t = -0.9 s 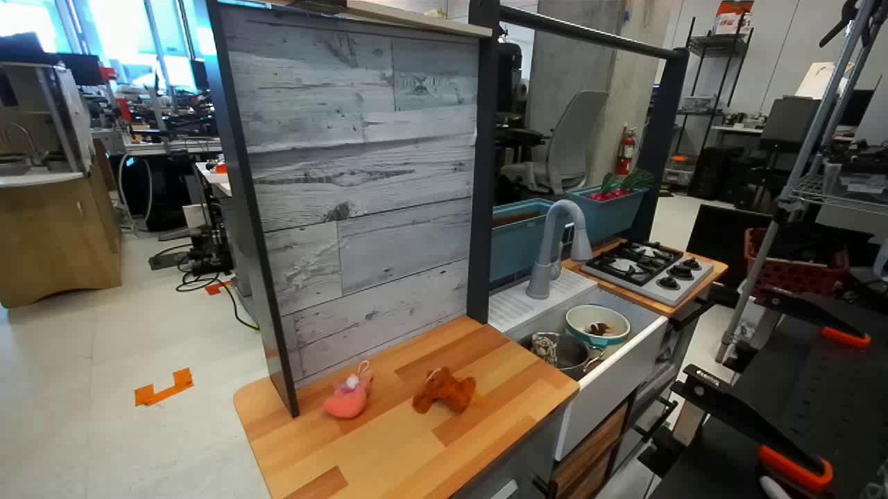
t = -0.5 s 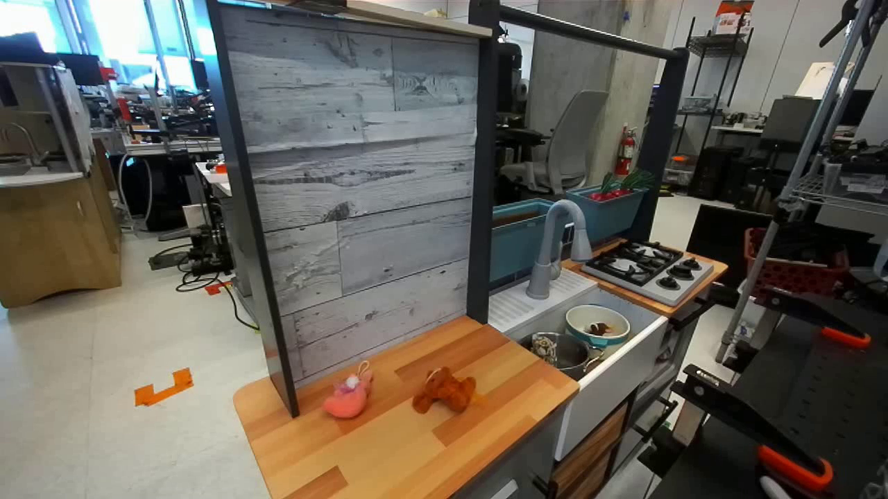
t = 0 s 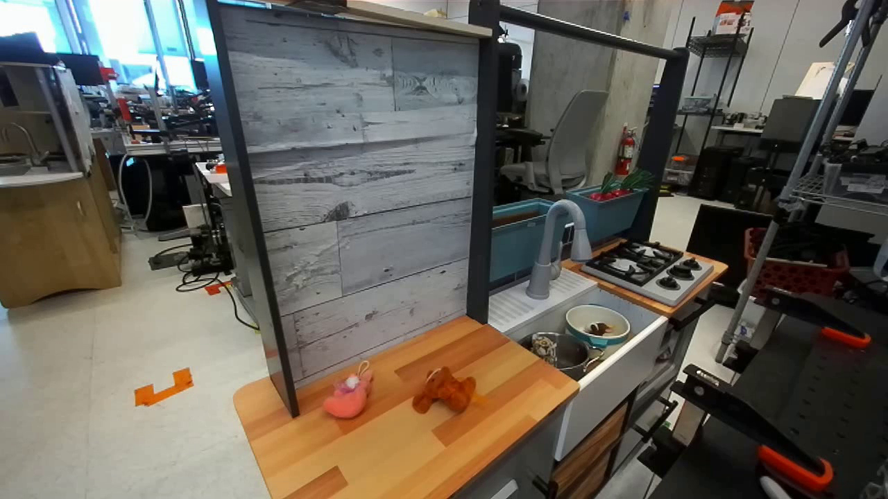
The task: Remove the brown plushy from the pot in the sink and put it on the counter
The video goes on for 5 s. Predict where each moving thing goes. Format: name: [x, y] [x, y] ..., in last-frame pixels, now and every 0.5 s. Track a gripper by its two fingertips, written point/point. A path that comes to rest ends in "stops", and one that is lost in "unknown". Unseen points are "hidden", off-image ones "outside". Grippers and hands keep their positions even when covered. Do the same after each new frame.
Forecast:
gripper: outside outside outside [689, 88]/[663, 96] [648, 148]/[626, 162] [631, 202]/[611, 220] [625, 261]/[601, 278] [626, 298]/[598, 314] [617, 320]/[589, 337] [616, 315]/[587, 327] [625, 302]/[594, 311]

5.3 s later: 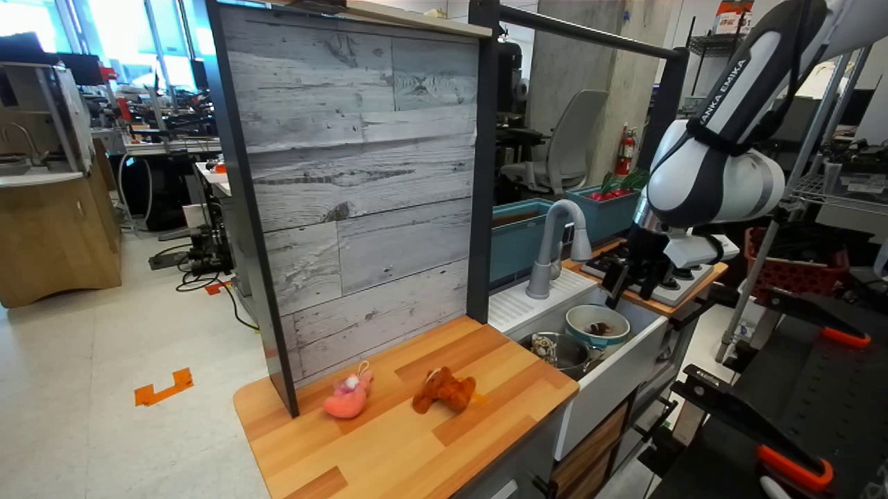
dark brown and white plushy: [599, 330] [599, 330] [599, 330] [599, 330] [597, 330] [589, 326] [593, 316] [610, 303] [602, 302] [557, 337] [542, 355]
gripper: [643, 300]/[612, 309] [633, 309]/[605, 319] [619, 320]/[594, 333] [614, 323]/[591, 338] [605, 330]/[595, 338] [594, 327]/[592, 329] [595, 314]/[594, 316] [619, 305]/[617, 307] [608, 303]/[607, 305] [566, 338]/[565, 341] [543, 368]/[542, 371]

